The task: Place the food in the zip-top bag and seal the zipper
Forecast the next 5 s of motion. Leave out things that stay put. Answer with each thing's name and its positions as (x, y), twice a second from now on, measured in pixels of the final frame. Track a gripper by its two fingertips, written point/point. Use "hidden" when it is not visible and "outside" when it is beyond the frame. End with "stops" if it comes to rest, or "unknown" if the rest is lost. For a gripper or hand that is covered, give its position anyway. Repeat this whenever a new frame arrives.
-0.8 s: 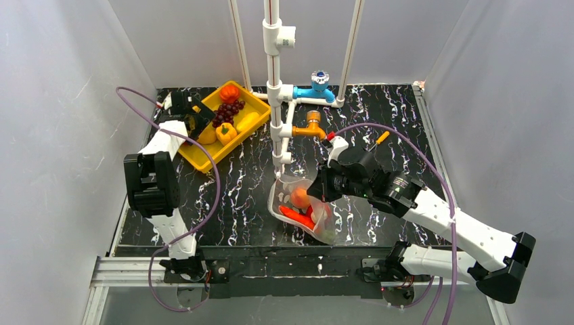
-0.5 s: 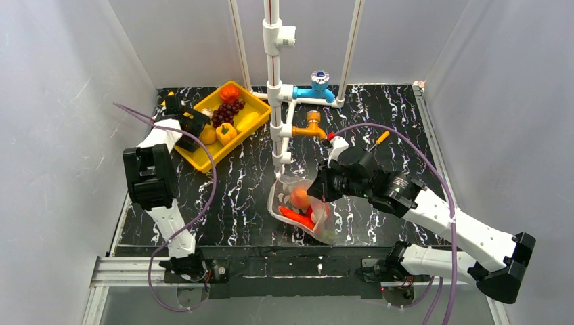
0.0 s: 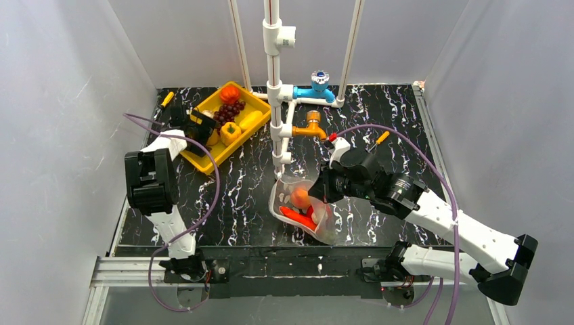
yellow bell pepper: (230, 134) (232, 136) (233, 135) (234, 132) (232, 126) (253, 164) (287, 193) (306, 209) stops
robot's left gripper: (210, 148)/(220, 127) (215, 140)/(229, 121) (224, 142)/(237, 124) (228, 144)/(239, 129) (221, 133)/(236, 120) (245, 174)/(257, 171) (277, 201)/(293, 200) (281, 198)/(300, 199) (263, 185)/(287, 189) (222, 175)/(252, 177) (208, 169)/(236, 162)

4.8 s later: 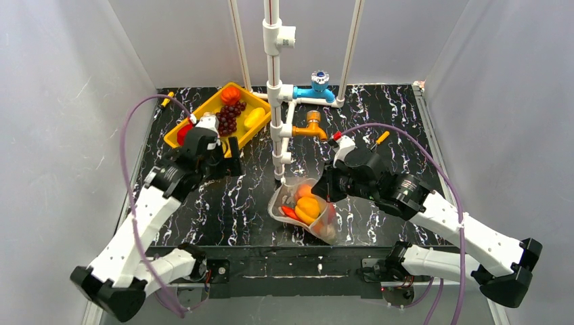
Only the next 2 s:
robot's left gripper: (211, 168)/(240, 165) (204, 169)/(225, 152) (184, 143)/(205, 129) (172, 134)/(197, 128) (172, 134)/(196, 133)

